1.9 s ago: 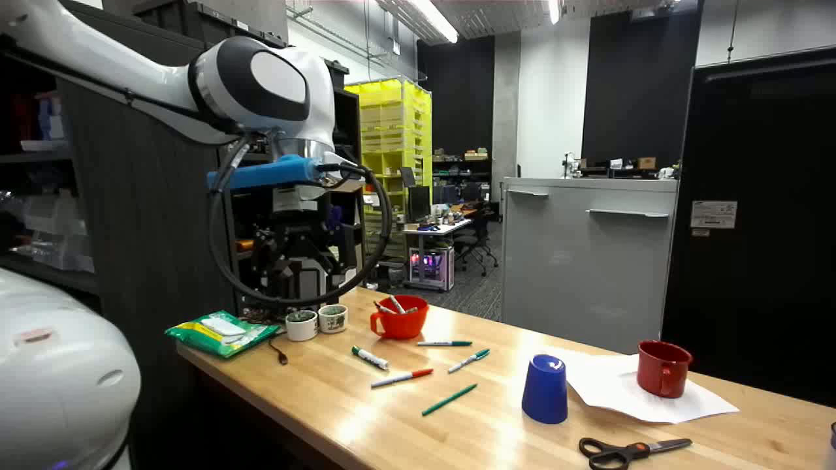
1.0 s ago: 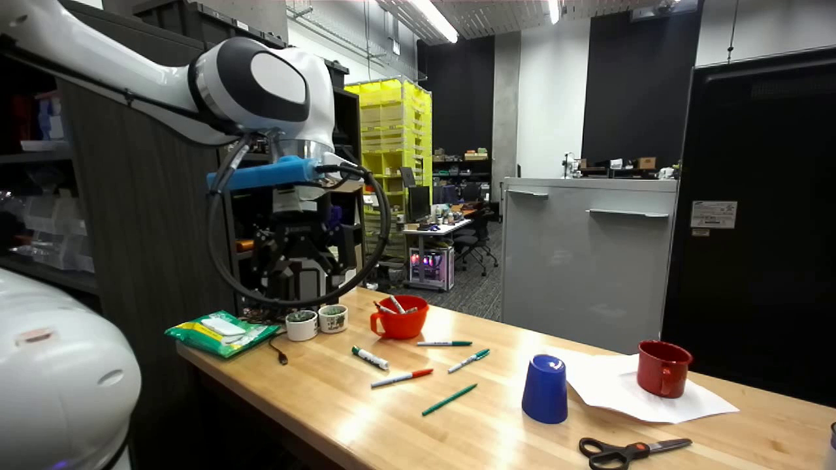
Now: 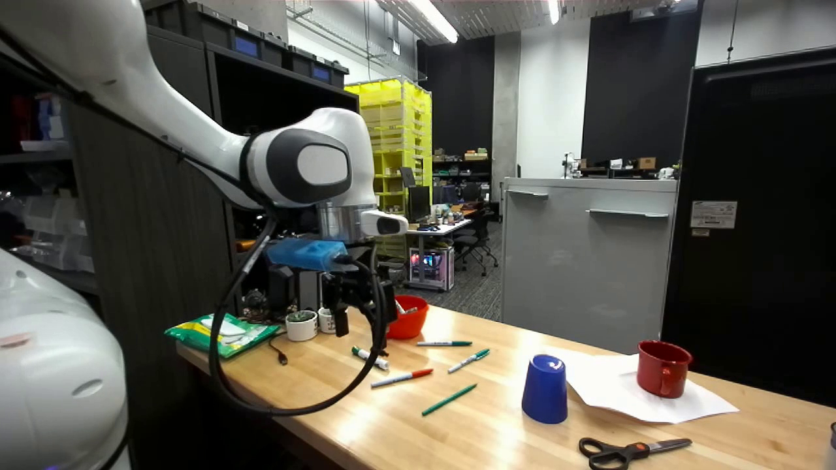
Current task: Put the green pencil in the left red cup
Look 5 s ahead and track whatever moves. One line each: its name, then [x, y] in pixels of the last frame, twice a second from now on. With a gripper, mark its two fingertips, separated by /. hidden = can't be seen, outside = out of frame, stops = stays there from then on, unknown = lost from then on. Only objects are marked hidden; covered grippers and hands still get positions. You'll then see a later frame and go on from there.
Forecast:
gripper: [380, 350]/[345, 337] [386, 356]/[351, 341] [390, 357]/[356, 341] [407, 366]/[377, 346] [426, 372]/[397, 350] [448, 375]/[419, 355] [451, 375]/[421, 355] [450, 377]/[421, 357] [450, 389]/[421, 368] [453, 399]/[424, 378] [456, 404]/[427, 384]

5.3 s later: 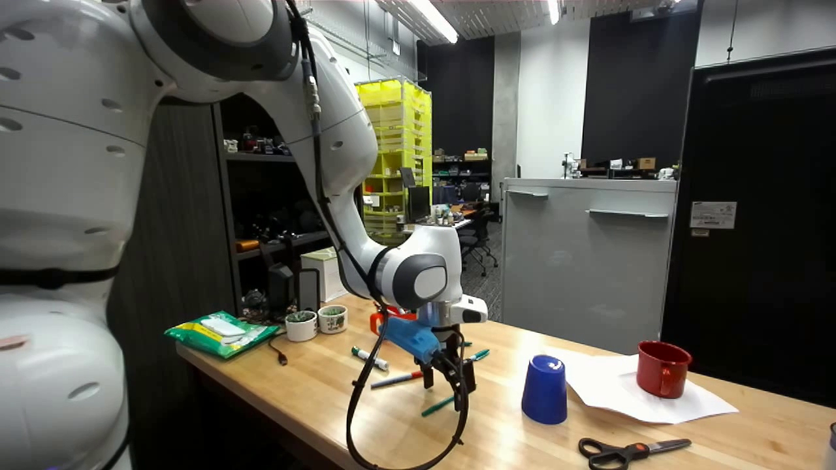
green pencil: [449, 399] [446, 397] [442, 394] [441, 390] [439, 368] [430, 333] [423, 316] [417, 310] stops
gripper: [459, 408]/[430, 387] [459, 405]/[436, 388] [450, 394]/[445, 390] [448, 392]/[445, 390] [450, 367]/[447, 366] [449, 326]/[446, 325] [437, 289]/[435, 288] [427, 286]/[424, 285] [421, 289]/[419, 288] [426, 292]/[424, 291] [421, 297]/[419, 296]

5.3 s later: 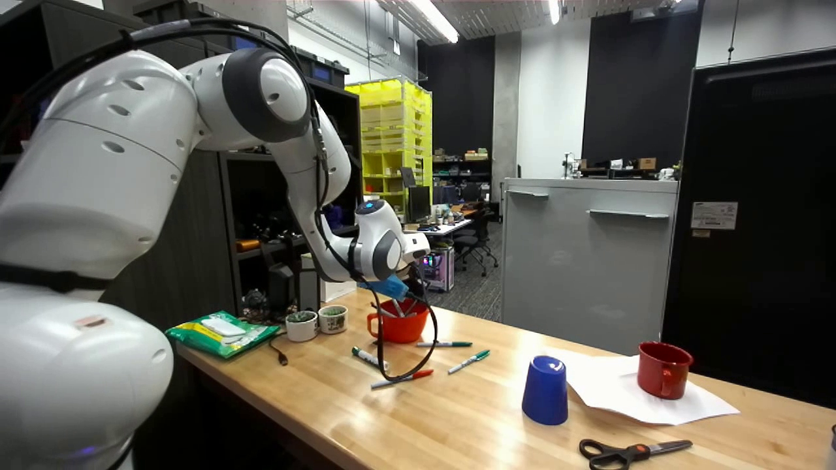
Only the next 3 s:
gripper: [421, 298]/[416, 297] [425, 303]/[408, 297] [421, 299]/[397, 293] [421, 290]/[395, 284] [425, 294]/[396, 287] [425, 310]/[394, 301] [420, 321]/[389, 311]

